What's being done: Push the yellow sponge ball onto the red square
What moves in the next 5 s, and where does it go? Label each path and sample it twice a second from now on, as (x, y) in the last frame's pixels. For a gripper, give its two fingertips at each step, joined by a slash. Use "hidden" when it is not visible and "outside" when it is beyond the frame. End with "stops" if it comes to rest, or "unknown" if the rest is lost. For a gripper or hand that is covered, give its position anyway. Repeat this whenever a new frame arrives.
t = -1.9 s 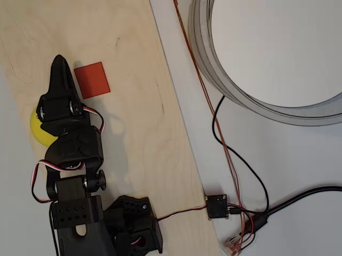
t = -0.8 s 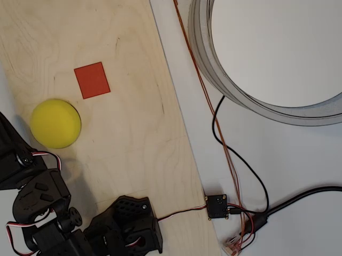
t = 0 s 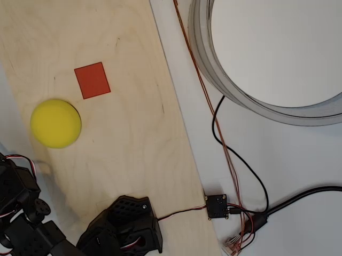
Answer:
gripper: outside outside (10, 134)/(10, 134) (14, 140)/(14, 140) (16, 134)/(16, 134) (20, 118)/(20, 118) (22, 109)/(22, 109) (22, 99)/(22, 99) (36, 82)/(36, 82) (20, 93)/(20, 93) (11, 115)/(11, 115)

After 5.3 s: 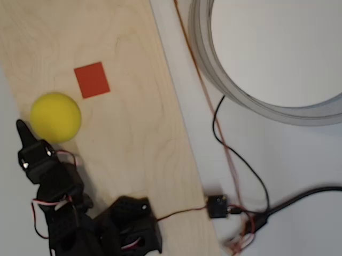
yellow sponge ball: (56, 118) (56, 118) (56, 117) (61, 113) (70, 105) (79, 98) (82, 94) (80, 93) (82, 91) (84, 90) (87, 87)
gripper: (19, 119)/(19, 119) (22, 120)/(22, 120) (26, 118)/(26, 118) (33, 110)/(33, 110) (44, 99)/(44, 99) (50, 89)/(50, 89) (55, 81)/(55, 81) (44, 87)/(44, 87) (40, 92)/(40, 92) (48, 87)/(48, 87) (54, 79)/(54, 79)

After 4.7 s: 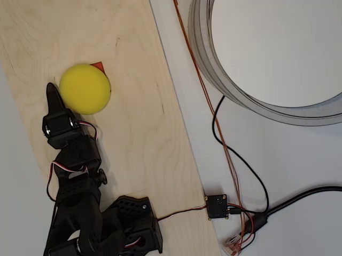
yellow sponge ball: (85, 89) (89, 86) (91, 84) stops
gripper: (51, 83)/(51, 83) (55, 79)/(55, 79) (59, 75)/(59, 75) (56, 75)/(56, 75) (57, 74)/(57, 74) (77, 81)/(77, 81) (82, 98)/(82, 98) (86, 111)/(86, 111) (92, 113)/(92, 113) (98, 109)/(98, 109) (96, 104)/(96, 104)

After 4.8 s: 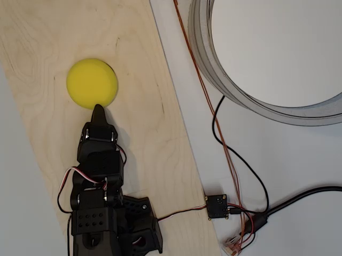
gripper: (98, 106)/(98, 106) (96, 101)/(96, 101) (91, 98)/(91, 98) (76, 84)/(76, 84) (64, 66)/(64, 66) (67, 63)/(66, 61) (63, 64)/(48, 48) (63, 63)/(62, 61) (57, 63)/(49, 56) (58, 63)/(51, 55) (53, 63)/(47, 58)

